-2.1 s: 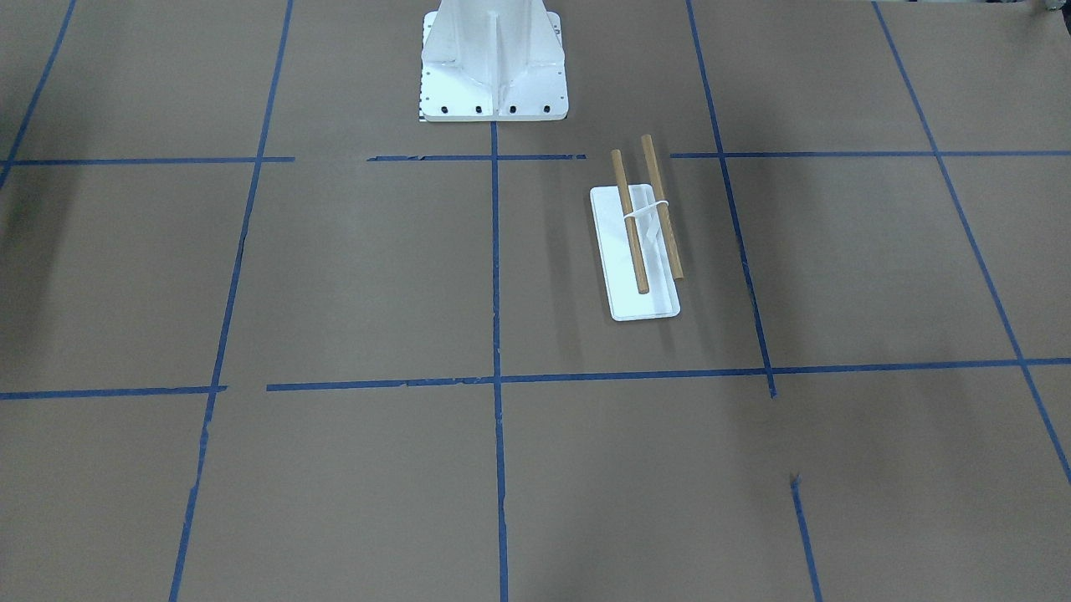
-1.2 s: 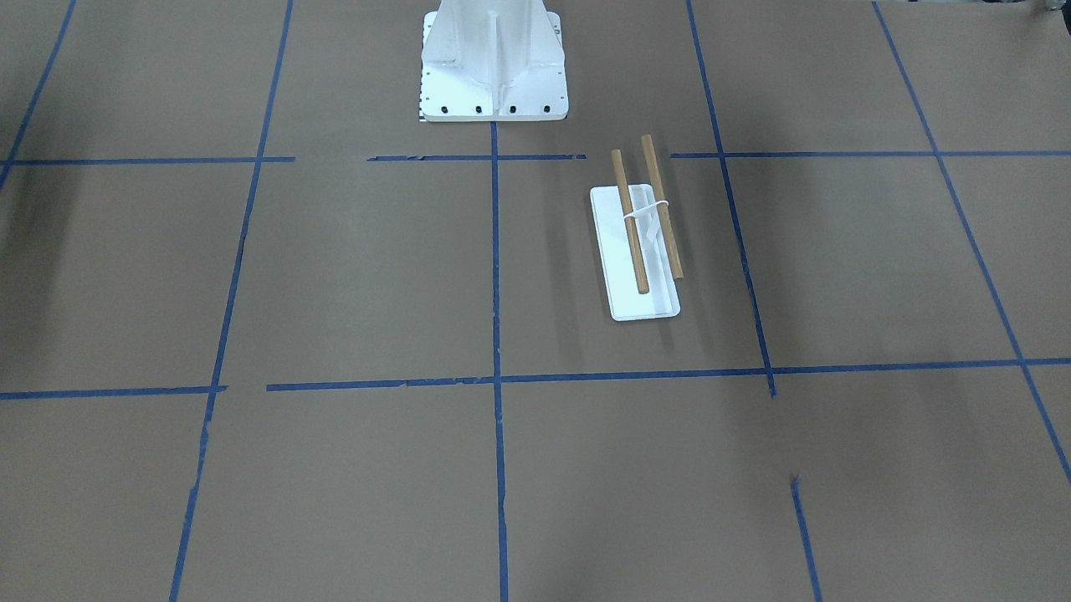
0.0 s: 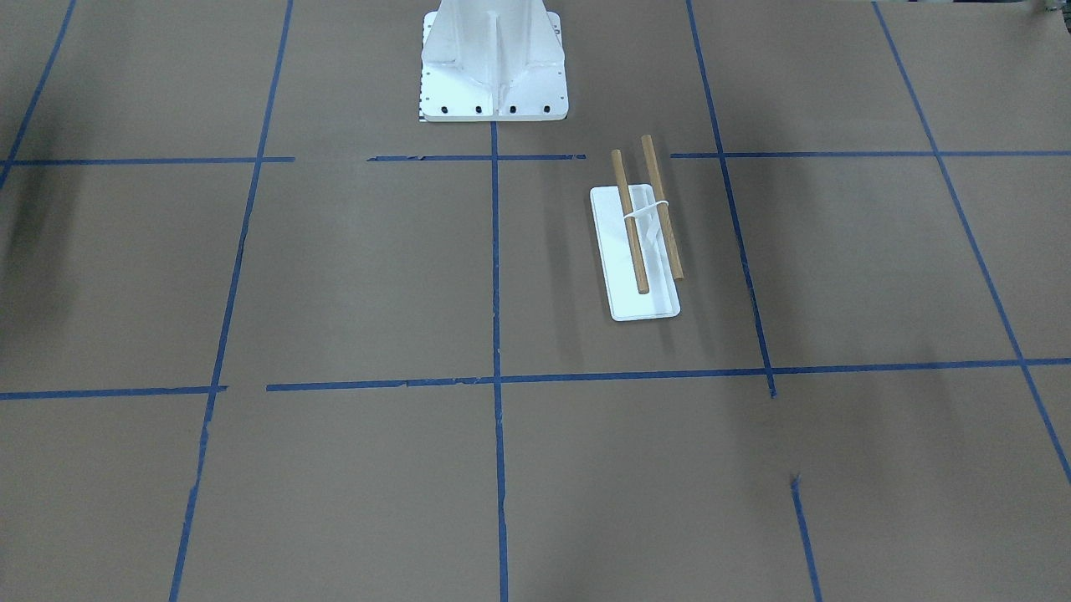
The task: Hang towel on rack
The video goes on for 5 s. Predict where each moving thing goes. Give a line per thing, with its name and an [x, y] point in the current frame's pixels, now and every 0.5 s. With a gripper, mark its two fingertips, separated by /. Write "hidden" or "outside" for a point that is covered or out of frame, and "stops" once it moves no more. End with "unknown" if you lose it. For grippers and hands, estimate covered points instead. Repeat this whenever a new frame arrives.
purple towel: hidden hidden hidden hidden hidden hidden hidden hidden [23, 251] [119, 236] [256, 215]
robot's left gripper: outside outside outside outside outside outside outside outside outside outside/[1050, 245] [949, 262]/[894, 264]
robot's right gripper: outside outside outside outside outside outside outside outside outside [23, 152]/[21, 152] [244, 125]/[243, 125]

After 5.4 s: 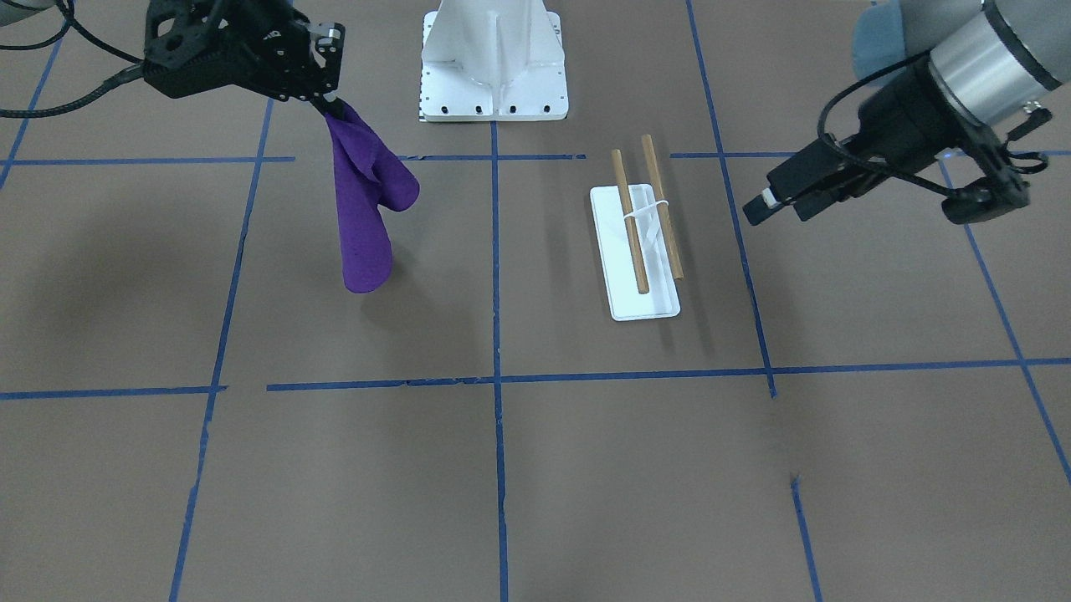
purple towel: [366, 197] [420, 192] [456, 189] [458, 188] [461, 188] [465, 187] [460, 189] [498, 200] [553, 220] [603, 236] [626, 238]
robot's left gripper: [789, 214]/[742, 217] [644, 150]/[601, 164] [556, 137]/[512, 155] [507, 135]/[464, 154] [487, 126]/[453, 141] [469, 126]/[457, 131] [463, 126]/[462, 126] [498, 121]/[496, 122] [590, 138]/[590, 138] [691, 173]/[690, 173] [772, 182]/[771, 182]
robot's right gripper: [344, 115]/[343, 115] [416, 107]/[415, 107] [440, 100]/[439, 100] [443, 98]/[441, 98] [443, 97]/[442, 97] [443, 97]/[441, 97] [442, 95]/[430, 99] [381, 83]/[318, 102] [291, 132]/[223, 140] [276, 148]/[208, 153] [274, 150]/[206, 154]

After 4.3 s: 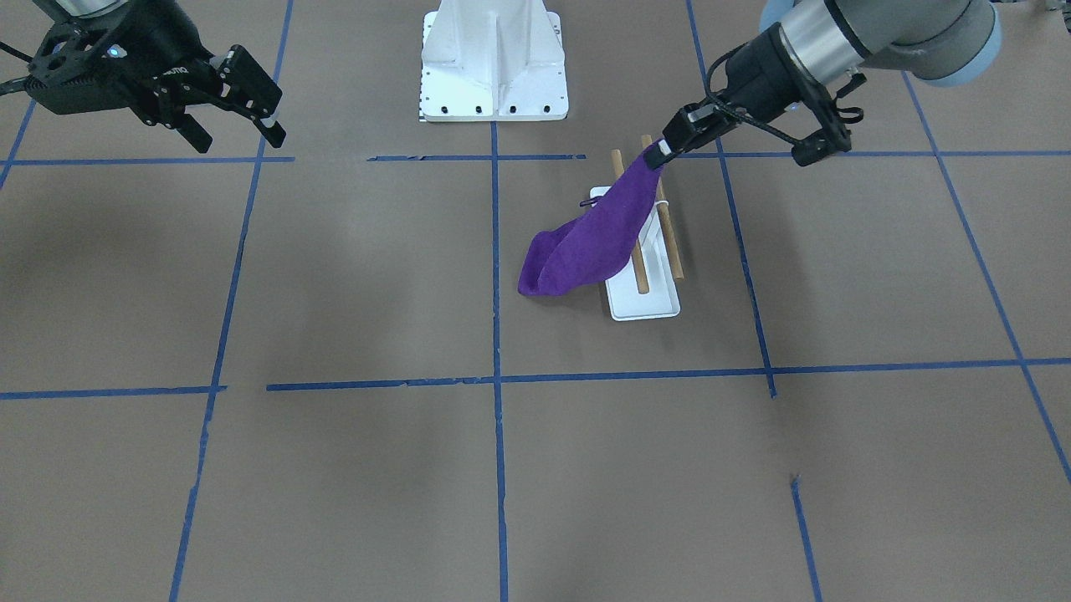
purple towel: [594, 236] [617, 237] [639, 239] [662, 241] [645, 245] [633, 247] stops
robot's left gripper: [650, 164]/[650, 164] [744, 178]/[743, 178] [788, 186]/[787, 186] [797, 206]/[795, 206] [822, 216]/[799, 226] [877, 239]/[836, 238] [1042, 270]/[980, 251] outside outside outside outside
robot's right gripper: [279, 143]/[212, 149] [275, 150]/[207, 155] [272, 151]/[204, 154] [265, 152]/[198, 156] [254, 159]/[186, 161] [164, 197]/[90, 199] outside outside outside outside outside

